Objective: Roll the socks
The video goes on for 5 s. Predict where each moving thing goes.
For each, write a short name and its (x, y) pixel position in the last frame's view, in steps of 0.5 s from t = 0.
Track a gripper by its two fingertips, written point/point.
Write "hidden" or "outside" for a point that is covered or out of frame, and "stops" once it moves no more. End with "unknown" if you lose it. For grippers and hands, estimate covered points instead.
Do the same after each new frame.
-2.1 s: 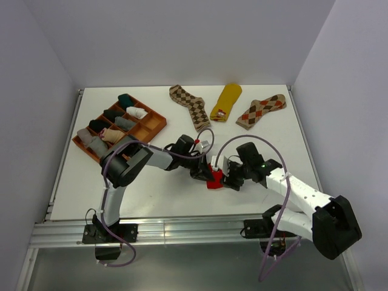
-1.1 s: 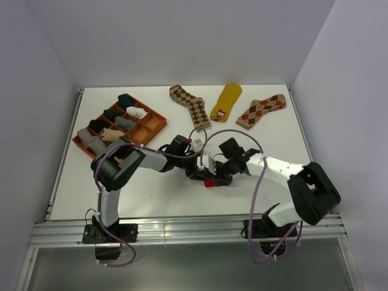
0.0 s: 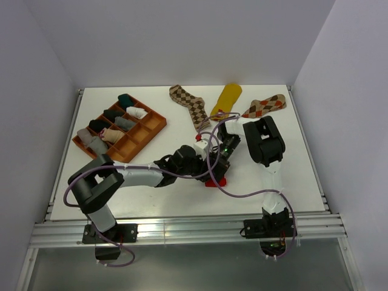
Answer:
robot's left gripper: (209, 170)/(215, 174) (210, 177)/(215, 180) (212, 180)/(216, 183) (217, 181)/(217, 181) (216, 178)/(216, 178) (214, 177)/(214, 177) (214, 183)/(214, 183) (211, 182)/(212, 181) (200, 173)/(203, 172) (205, 166)/(210, 168) (208, 171)/(214, 174)
robot's right gripper: (216, 183)/(216, 182) (217, 184)/(218, 183) (217, 184)/(218, 183) (220, 182)/(221, 181) (224, 174)/(226, 170) (228, 175)/(232, 164) (221, 187)/(222, 174) (219, 183)/(219, 180) stops

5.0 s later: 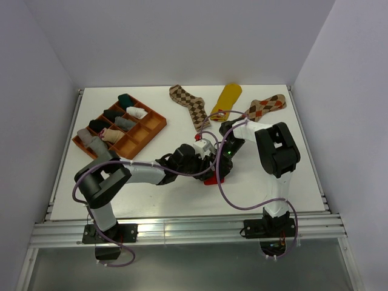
red sock: (214, 178) (214, 179) (219, 178) (224, 178) (225, 178) (226, 178) (226, 179) (225, 178) (222, 179) (219, 180) (216, 179)
robot's left gripper: (208, 171)/(214, 174) (209, 175)/(214, 179) (217, 177)/(217, 177) (222, 177)/(222, 177) (222, 177)/(222, 177) (224, 178)/(224, 178) (224, 178)/(224, 178) (223, 179)/(223, 179) (222, 180)/(222, 180) (207, 176)/(209, 175) (189, 168)/(194, 167)
robot's right gripper: (217, 181)/(218, 180) (218, 182)/(218, 180) (222, 183)/(223, 179) (228, 180)/(235, 171) (233, 165)/(240, 156) (238, 174)/(243, 161) (234, 187)/(235, 173) (232, 187)/(231, 173) (229, 182)/(229, 176) (222, 182)/(222, 177) (223, 181)/(223, 176)

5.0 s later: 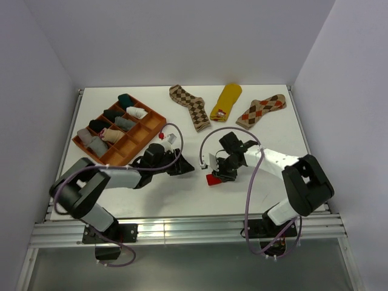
red sock: (216, 179) (216, 178) (216, 175) (217, 173) (218, 174) (223, 175) (227, 176) (227, 176) (213, 173) (170, 138) (140, 145)
robot's left gripper: (190, 169)/(194, 168) (194, 168)/(203, 173) (205, 177)/(214, 185) (208, 175)/(215, 186) (213, 173)/(219, 182) (218, 175)/(221, 181) (222, 176)/(225, 181) (222, 175)/(226, 180) (209, 171)/(213, 174) (177, 137)/(182, 138) (114, 158)/(119, 154)
robot's right gripper: (223, 181)/(223, 176) (222, 180)/(222, 176) (222, 180)/(222, 176) (222, 180)/(222, 176) (223, 181)/(223, 178) (226, 180)/(226, 177) (226, 175)/(226, 170) (236, 156)/(239, 151) (245, 146)/(251, 140) stops

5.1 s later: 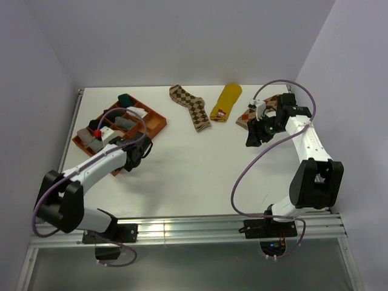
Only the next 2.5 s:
red sock: (135, 155) (118, 159) stops
robot's left gripper: (107, 164)/(112, 160) (103, 162)/(107, 158) (114, 159)/(118, 157) (115, 161)/(119, 158) (114, 164)/(123, 156) (109, 162)/(122, 150)
robot's right gripper: (246, 145)/(253, 140) (246, 149)/(253, 144) (246, 153)/(253, 148) stops

